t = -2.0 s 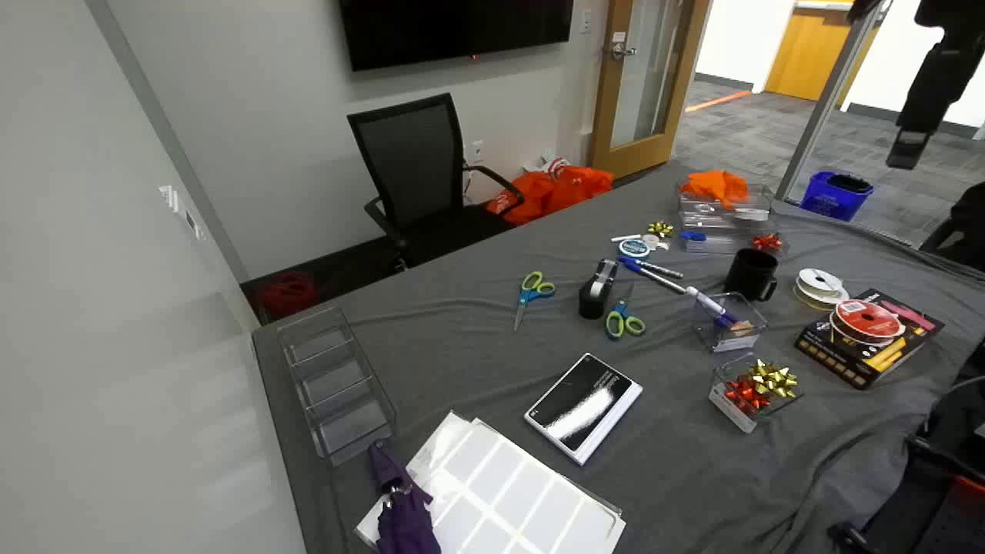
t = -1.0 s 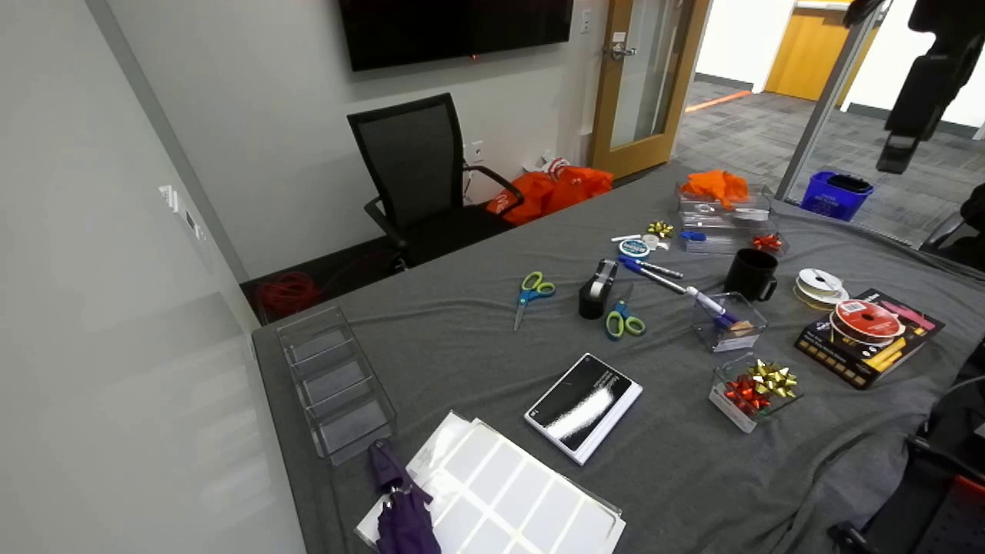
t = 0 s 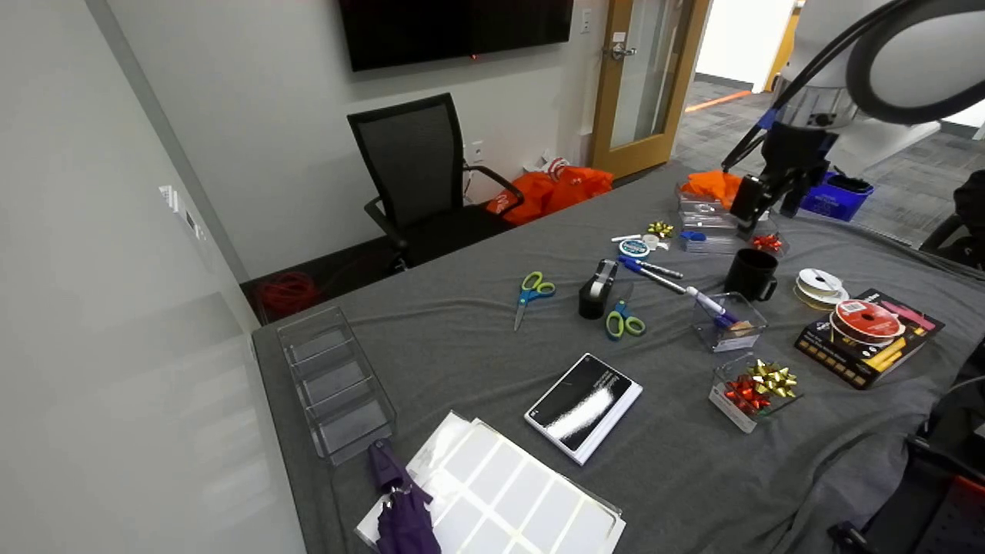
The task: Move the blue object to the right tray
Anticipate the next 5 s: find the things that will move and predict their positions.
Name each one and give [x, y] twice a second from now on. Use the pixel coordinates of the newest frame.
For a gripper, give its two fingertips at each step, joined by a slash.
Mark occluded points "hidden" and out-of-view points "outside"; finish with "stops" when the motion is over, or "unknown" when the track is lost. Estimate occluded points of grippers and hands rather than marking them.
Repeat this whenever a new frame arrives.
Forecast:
gripper: [783, 212]/[744, 234] [779, 224]/[744, 245] [774, 226]/[740, 247] [752, 257]/[717, 274] [752, 282]/[717, 298] [746, 301]/[712, 317] [745, 303]/[711, 320] [750, 300]/[716, 318] [754, 298]/[720, 316] [753, 297]/[716, 311] [749, 313]/[710, 323]

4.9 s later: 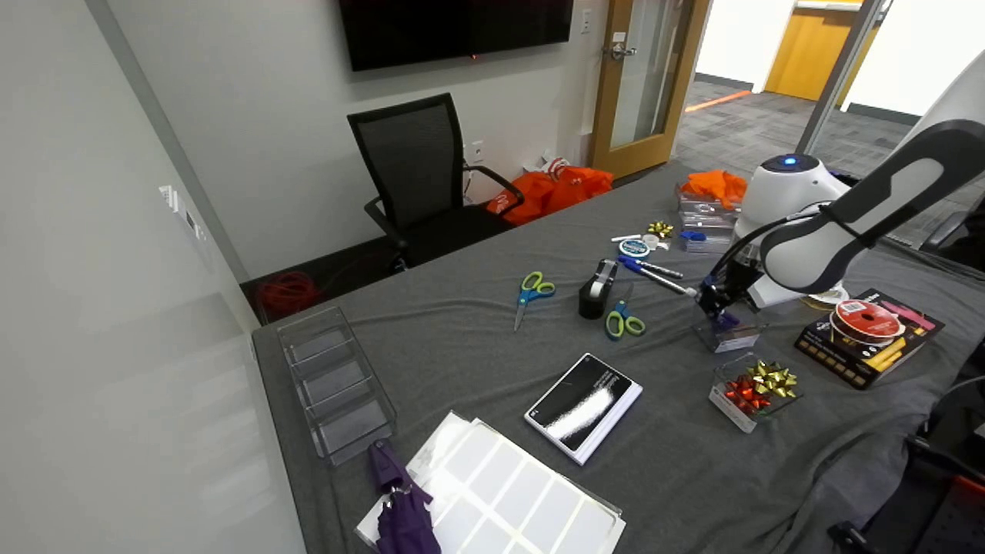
dark blue stapler-like object: [731, 332] [728, 332] [732, 332] [735, 332] [735, 332] [735, 332] [734, 332] [734, 331] [739, 329] [746, 327] [755, 322]
small clear plastic container: [728, 322] [725, 323] [729, 323] [731, 324] [732, 324] [732, 325] [731, 325] [731, 325] [738, 327] [745, 329] [748, 329]
white marker with purple cap: [711, 309] [707, 311] [713, 312] [716, 313] [717, 314] [716, 314] [715, 314] [715, 314] [721, 315] [730, 318] [734, 320]
gripper: [750, 309]/[712, 320] [749, 316]/[710, 326] [759, 307]/[721, 321] [763, 302]/[724, 315] [753, 307]/[730, 315] [752, 311]/[723, 318] [739, 319]/[714, 324] [746, 315]/[715, 322] [741, 320]/[722, 324] [737, 324]/[729, 326] [741, 326]/[734, 328]

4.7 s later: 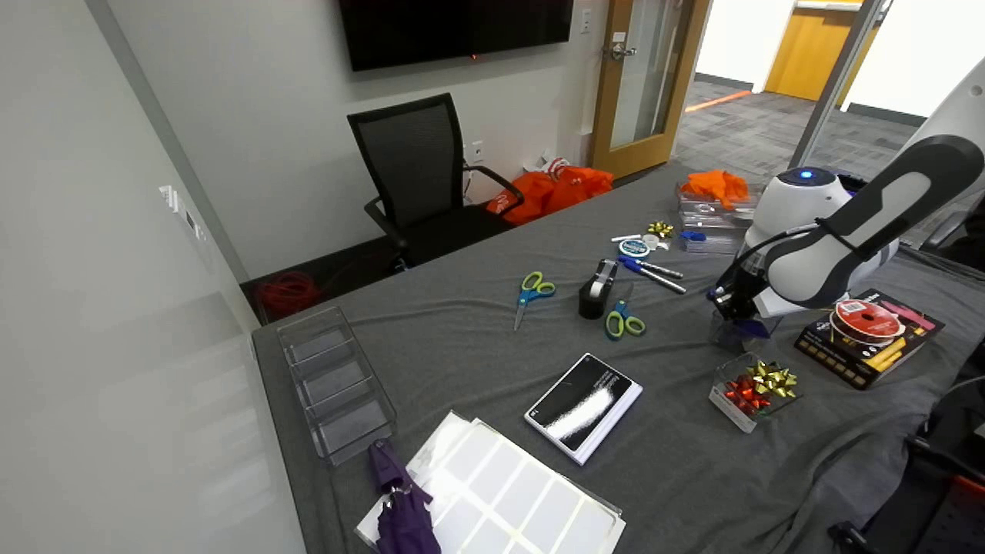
dark blue stapler-like object: [748, 326] [759, 320] [767, 312] [759, 278] [737, 234] [704, 213] [710, 217] [712, 215] [722, 196] [720, 203] [712, 208]
gripper: [737, 324]/[730, 326] [746, 325]/[738, 327] [757, 317]/[749, 318] [749, 282]/[740, 283] [722, 233]/[714, 232] [697, 210]/[690, 209] [704, 213]/[697, 213] [706, 212]/[698, 213] [712, 189]/[706, 191] [710, 197]/[706, 201] [706, 199]/[704, 204]

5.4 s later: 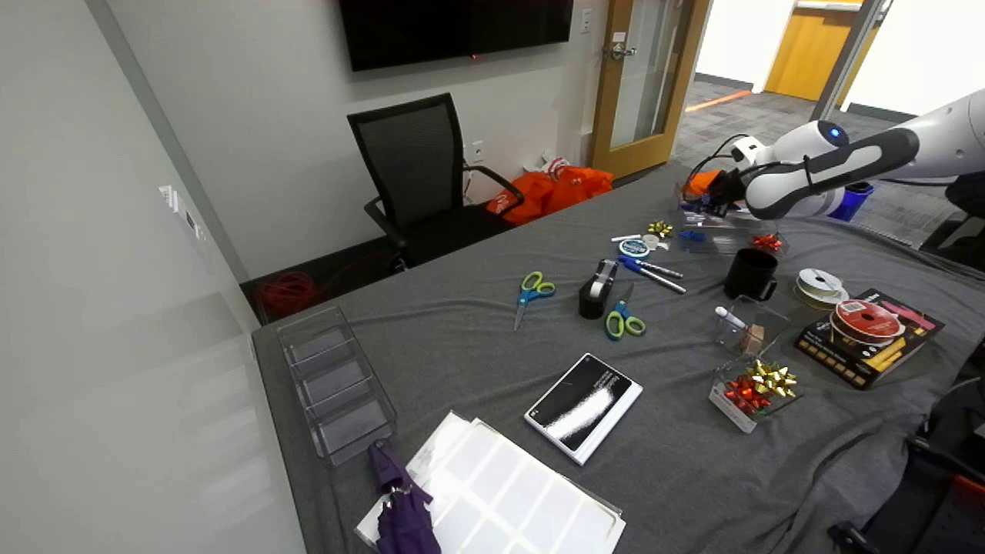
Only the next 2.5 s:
gripper: [698, 205]/[697, 210] [703, 203]/[703, 208] [712, 198]/[712, 204] [716, 200]/[716, 213] [712, 189]/[711, 216] [708, 182]/[703, 209]

